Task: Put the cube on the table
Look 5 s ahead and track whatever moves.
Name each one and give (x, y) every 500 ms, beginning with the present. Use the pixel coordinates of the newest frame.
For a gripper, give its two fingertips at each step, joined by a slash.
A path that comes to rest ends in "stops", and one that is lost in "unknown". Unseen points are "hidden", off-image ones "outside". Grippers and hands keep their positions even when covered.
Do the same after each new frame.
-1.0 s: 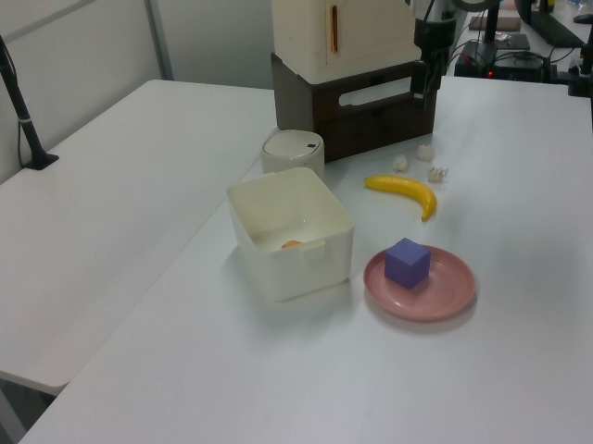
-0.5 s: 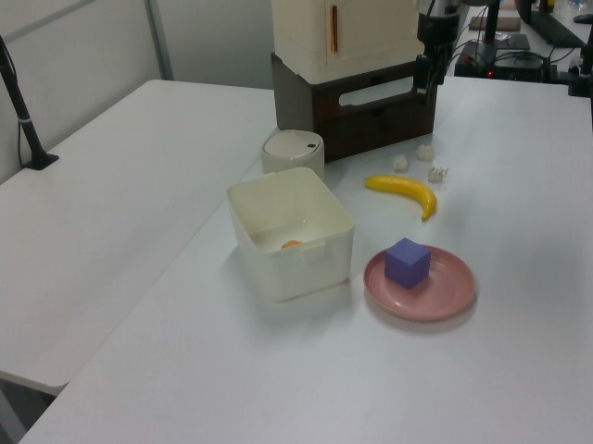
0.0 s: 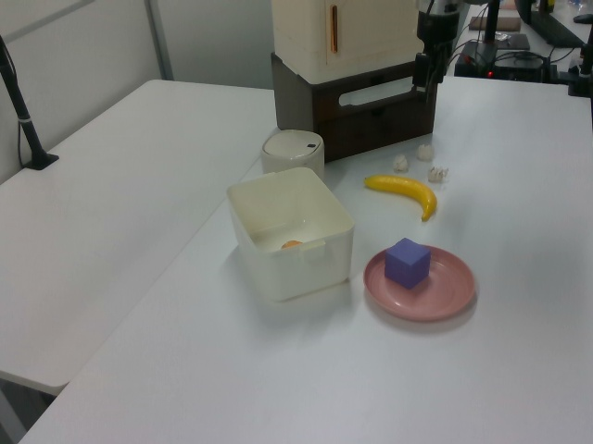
purple cube: (408, 263) (408, 263) (408, 263) (408, 263) (408, 263) (408, 263) (408, 263) (407, 262) (403, 239) (413, 188) (411, 200)
gripper: (438, 83)/(423, 101) (443, 86)/(428, 104) (443, 87)/(429, 106) (442, 92)/(428, 111) (431, 128)/(415, 148) (425, 184)/(403, 205) (428, 242)/(404, 262) (417, 260)/(399, 274) (414, 237)/(398, 249) (423, 184)/(410, 196) (418, 186)/(398, 206)

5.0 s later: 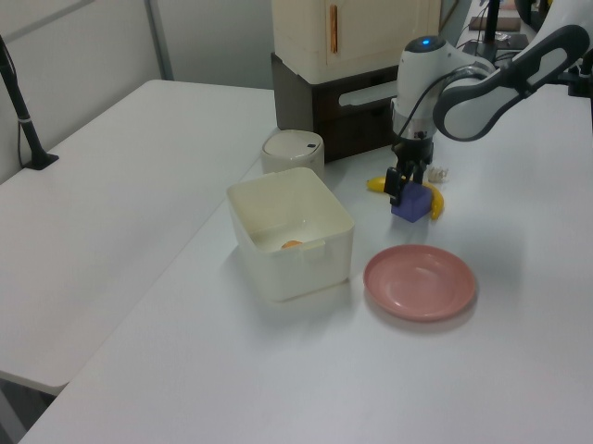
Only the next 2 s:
gripper: (418, 185)/(397, 204) (424, 140)/(403, 160) (444, 77)/(427, 93) (447, 67)/(428, 80) (446, 65)/(427, 78)

